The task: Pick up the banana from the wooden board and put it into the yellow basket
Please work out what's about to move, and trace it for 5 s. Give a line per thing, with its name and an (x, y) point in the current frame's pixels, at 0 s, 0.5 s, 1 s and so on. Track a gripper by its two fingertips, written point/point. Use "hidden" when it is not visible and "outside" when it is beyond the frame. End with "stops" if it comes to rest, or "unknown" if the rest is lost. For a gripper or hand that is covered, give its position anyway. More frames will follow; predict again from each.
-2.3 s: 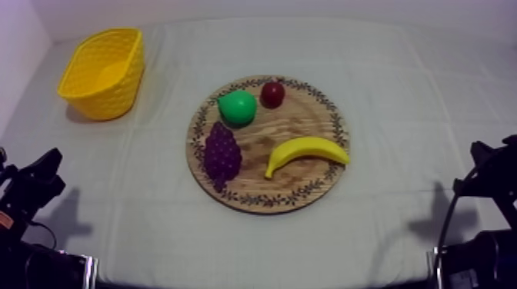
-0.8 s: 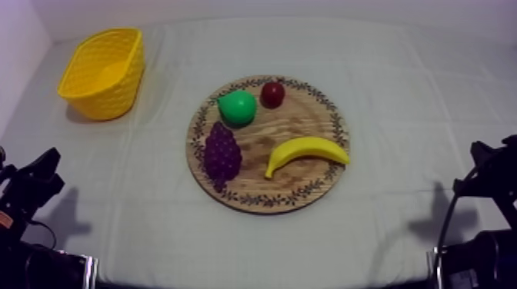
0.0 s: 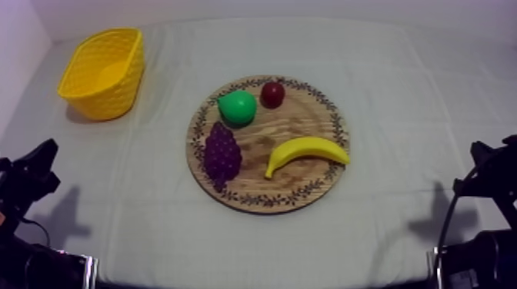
robot's left gripper: (56, 145)/(56, 145) (41, 80)/(41, 80) outside (232, 37)/(232, 38) (243, 144)/(243, 145) (229, 112)/(252, 151) (219, 112)/(249, 164) (241, 115)/(266, 162) (263, 115)/(284, 156) (278, 121)/(294, 157) (284, 144)/(294, 168)

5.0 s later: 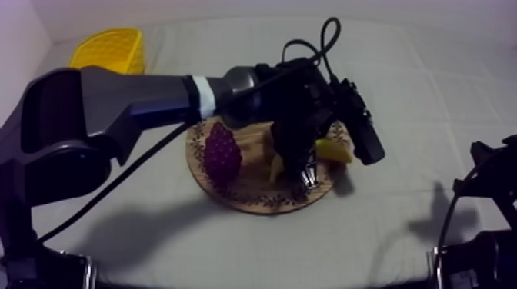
yellow banana: (309, 153) (295, 99) (228, 52) (124, 12) (113, 35) (102, 57) (101, 74) (104, 80) stops
robot's left gripper: (284, 144)/(294, 168) (279, 110)/(291, 130) (205, 33)/(222, 49) (114, 18)/(132, 26) (84, 43)/(101, 47) (87, 69)/(104, 72) (93, 75)/(109, 77) (88, 73)/(107, 75) (108, 64)/(110, 64) (97, 88)/(98, 88) (74, 143)/(74, 143)

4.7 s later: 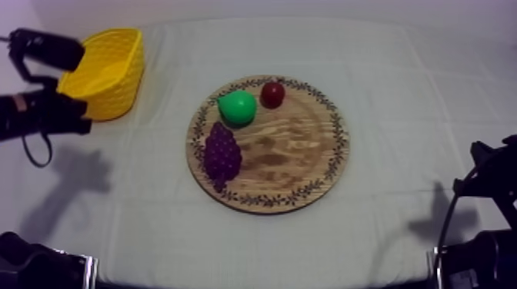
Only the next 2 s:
robot's left gripper: (86, 108)/(86, 108) (72, 156)/(72, 156) (66, 165)/(66, 165) (59, 159)/(59, 159) (56, 151)/(56, 151)

